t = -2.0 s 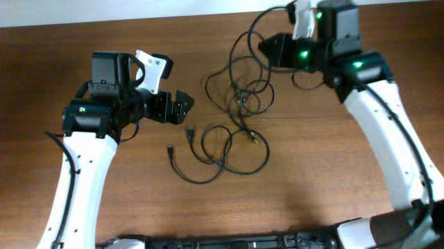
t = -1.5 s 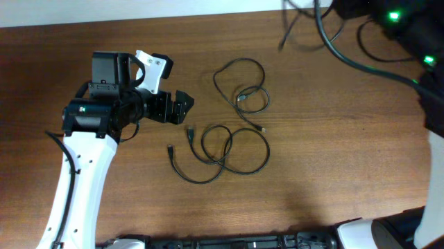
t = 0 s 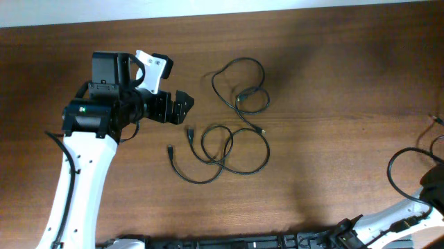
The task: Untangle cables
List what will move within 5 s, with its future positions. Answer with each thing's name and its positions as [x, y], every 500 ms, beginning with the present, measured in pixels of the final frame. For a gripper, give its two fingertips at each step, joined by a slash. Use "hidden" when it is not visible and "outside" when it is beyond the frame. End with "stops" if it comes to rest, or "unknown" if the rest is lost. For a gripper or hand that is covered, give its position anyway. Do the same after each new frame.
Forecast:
thin black USB cable: [241, 93] [241, 93] [241, 93] [241, 93] [239, 90] [279, 43] [390, 60] hidden [434, 122] stops
robot's right gripper: outside outside [422, 85]/outside [285, 70]/[313, 70] [255, 92]/[267, 89] [285, 41]/[285, 41] [434, 27]/[434, 27] outside outside [351, 76]/[376, 96] [233, 107]/[261, 109]

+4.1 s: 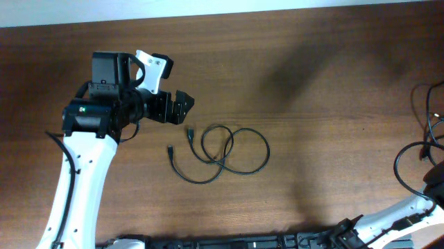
black cable with thick plugs: [219, 154] [219, 154] [219, 152] [219, 150] [218, 149] [215, 149] [223, 123] [334, 99] [388, 91] stops
robot's right gripper: outside [317, 76]/[343, 91] [225, 111]/[253, 113] [225, 153]/[244, 153] [214, 154]/[231, 154] [215, 153]/[225, 153] [226, 130]/[226, 130] [392, 84]/[394, 87] outside [360, 2]/[393, 17] [267, 21]/[302, 23]

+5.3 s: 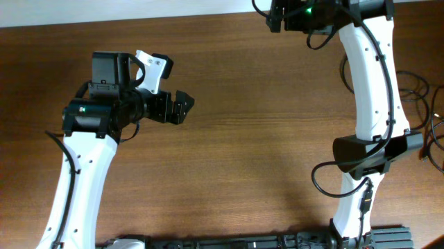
robot's left gripper: [161, 93]/[193, 102] [150, 100]/[182, 113] [141, 116]/[178, 127] [123, 144]/[159, 143] [118, 148]/[154, 145] stops
robot's right gripper: [267, 21]/[302, 23] [267, 21]/[302, 23] [267, 21]/[302, 23] [267, 21]/[302, 23] [267, 21]/[302, 23] [267, 21]/[302, 23] [271, 11]/[307, 13] [289, 56]/[325, 53] [317, 111]/[355, 105] [317, 134]/[353, 132] [318, 135]/[354, 132]

